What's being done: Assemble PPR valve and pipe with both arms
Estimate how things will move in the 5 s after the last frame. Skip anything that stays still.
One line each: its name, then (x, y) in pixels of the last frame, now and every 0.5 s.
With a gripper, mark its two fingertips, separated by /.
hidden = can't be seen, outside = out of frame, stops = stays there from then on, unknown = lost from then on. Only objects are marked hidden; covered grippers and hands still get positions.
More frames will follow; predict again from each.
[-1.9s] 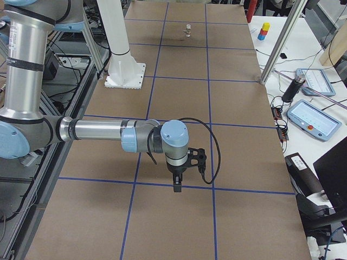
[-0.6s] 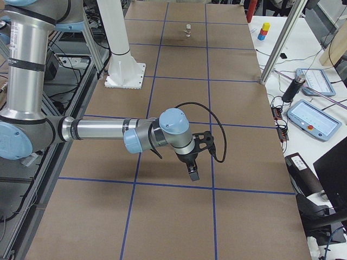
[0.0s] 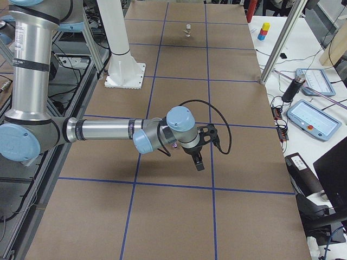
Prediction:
white PPR valve: (188, 31) (188, 31) (188, 31) (188, 31) (188, 31) (188, 31) (188, 31) (188, 31) (192, 32) (196, 33) (198, 39)
robot's left gripper: (208, 1)/(205, 5) (203, 18)/(200, 22) (192, 22)/(189, 26) (188, 23)/(185, 27) (189, 26)/(185, 30) (190, 25)/(186, 30) (189, 26)/(187, 30) (189, 27)/(187, 30) (189, 27)/(187, 29) (194, 27)/(193, 29) (199, 34)/(198, 36)

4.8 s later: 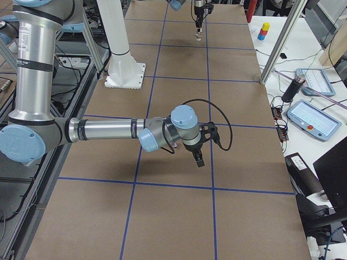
white PPR valve: (198, 34) (196, 49) (195, 59) (194, 69) (195, 72) (196, 74) stops
robot's left gripper: (199, 30)/(198, 33) (197, 44)/(196, 46) (195, 57)/(195, 60) (194, 65)/(194, 68) (195, 69)/(195, 72) (196, 70)/(196, 73) (196, 67)/(196, 74) (193, 51)/(192, 58) (193, 26)/(188, 32) (199, 6)/(193, 12) (198, 3)/(194, 7)
robot's right gripper: (195, 146)/(201, 163) (195, 147)/(201, 164) (195, 147)/(201, 164) (195, 147)/(201, 164) (195, 148)/(200, 165) (195, 148)/(200, 165) (194, 148)/(200, 165) (194, 147)/(200, 164) (195, 137)/(198, 154) (187, 132)/(189, 147) (182, 128)/(184, 142)

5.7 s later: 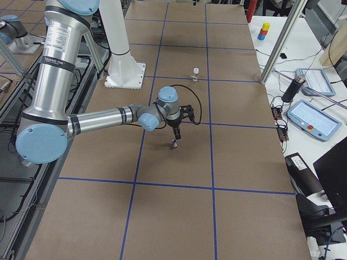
small metal pipe fitting: (175, 144) (175, 144) (175, 144) (177, 141) (181, 135) (184, 129) (190, 114) (197, 90) (201, 74) (201, 65) (199, 63)
robot's left gripper: (197, 3)/(194, 7) (197, 3)/(194, 7) (197, 3)/(194, 7) (197, 3)/(194, 7) (197, 3)/(194, 7) (197, 3)/(194, 7) outside/(195, 2) outside/(189, 0) outside/(186, 0) stops
robot's right gripper: (176, 129)/(179, 139) (175, 134)/(177, 143) (174, 137)/(177, 146) (173, 137)/(176, 146) (174, 139)/(175, 143) (179, 130)/(180, 134) (192, 111)/(193, 114) (200, 85)/(201, 88) (201, 67)/(201, 70) (202, 58)/(202, 61) (199, 60)/(199, 62)

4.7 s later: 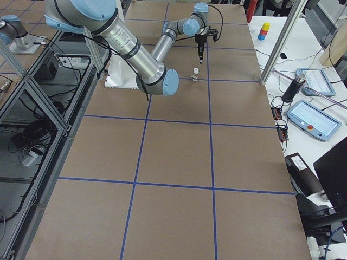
small metal pipe fitting: (201, 61) (199, 64) (197, 66) stops
robot's right gripper: (201, 58)/(201, 60) (198, 61)/(198, 63) (197, 62)/(197, 64) (197, 63)/(197, 65) (196, 64)/(196, 66) (195, 64)/(195, 66) (195, 65)/(195, 67) (195, 64)/(195, 67) (195, 61)/(195, 67) (200, 63)/(201, 71) (208, 87)/(212, 97)

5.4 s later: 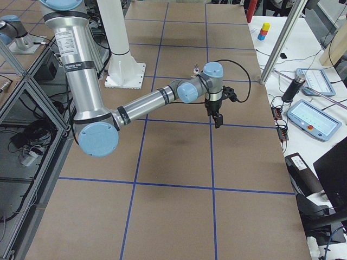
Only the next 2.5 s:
robot's right gripper: (210, 117)/(217, 128) (208, 146)/(216, 161) (194, 169)/(200, 187) (185, 178)/(189, 197) stops

